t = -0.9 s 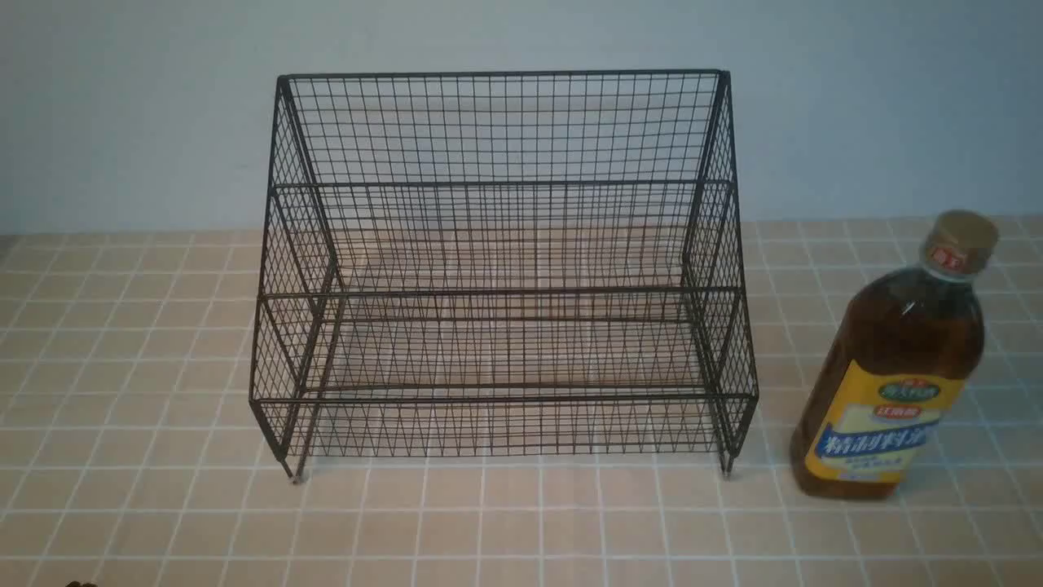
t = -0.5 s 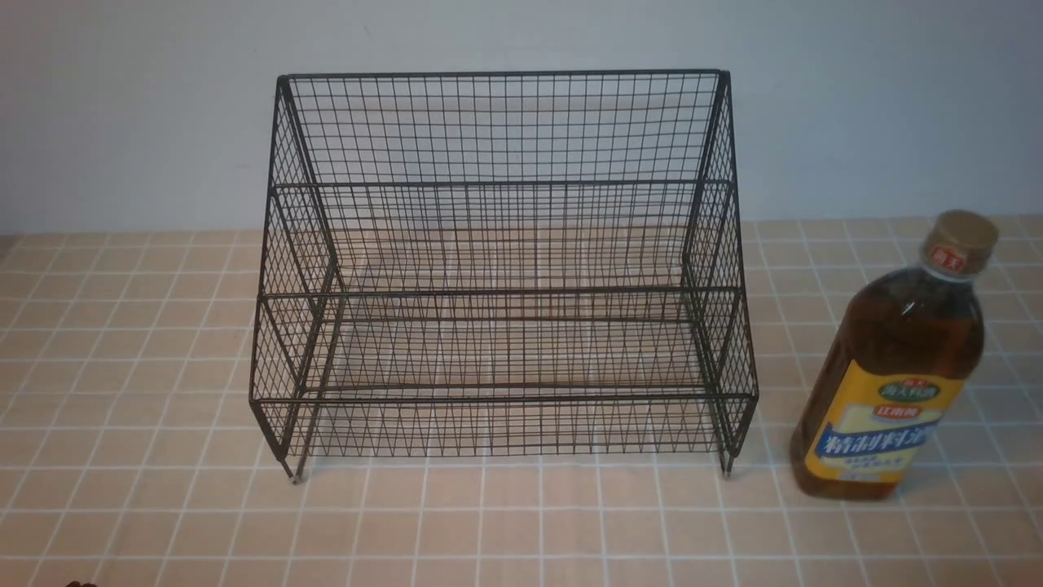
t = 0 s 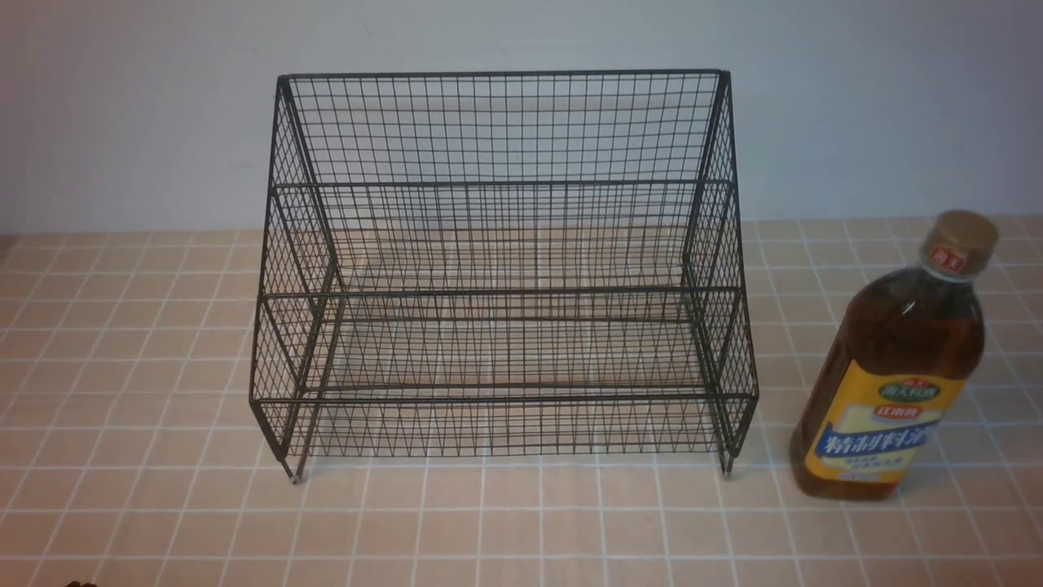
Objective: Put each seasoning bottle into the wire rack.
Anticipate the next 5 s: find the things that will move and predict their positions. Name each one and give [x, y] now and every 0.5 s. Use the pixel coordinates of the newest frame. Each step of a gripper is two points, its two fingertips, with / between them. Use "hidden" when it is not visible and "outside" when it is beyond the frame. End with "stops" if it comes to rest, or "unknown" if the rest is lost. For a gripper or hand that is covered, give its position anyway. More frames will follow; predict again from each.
cooking wine bottle with yellow label: [893, 364] [893, 364] [893, 364] [893, 364] [893, 364] [895, 336] [900, 267] [904, 199] [814, 184] [683, 206] [678, 223]
robot's right gripper: outside outside outside outside [924, 242]/[1025, 228] [902, 260]/[965, 250] [954, 179]/[1007, 161] outside outside outside [619, 31]/[663, 14]

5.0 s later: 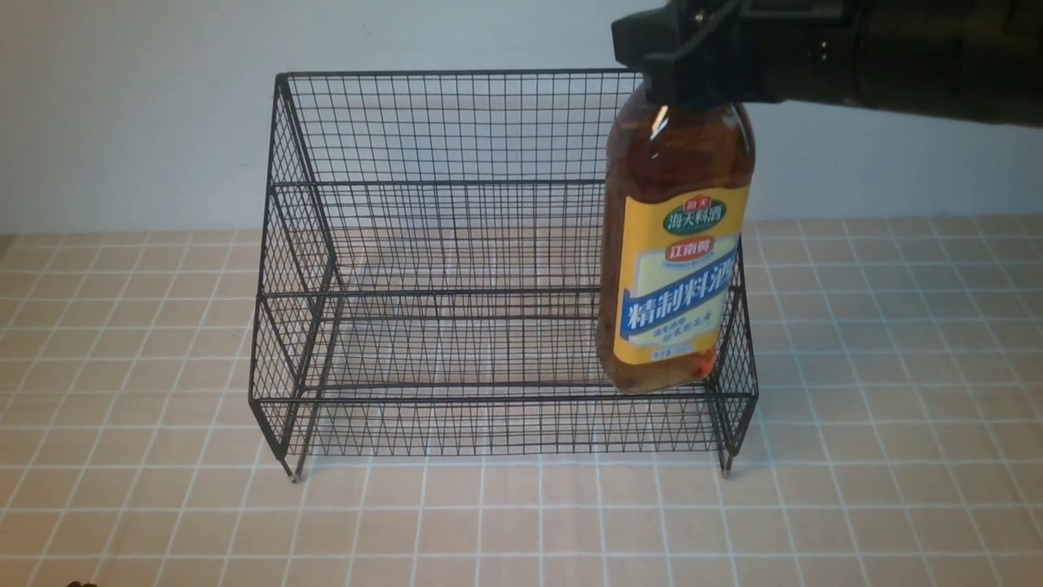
cooking wine bottle with yellow label: [678, 223] [675, 276] [696, 302] [684, 296] stops
robot's right gripper: [619, 31]/[663, 14] [648, 129]/[691, 114] [667, 181]/[708, 165] [704, 75]/[789, 44] outside outside outside outside outside outside outside

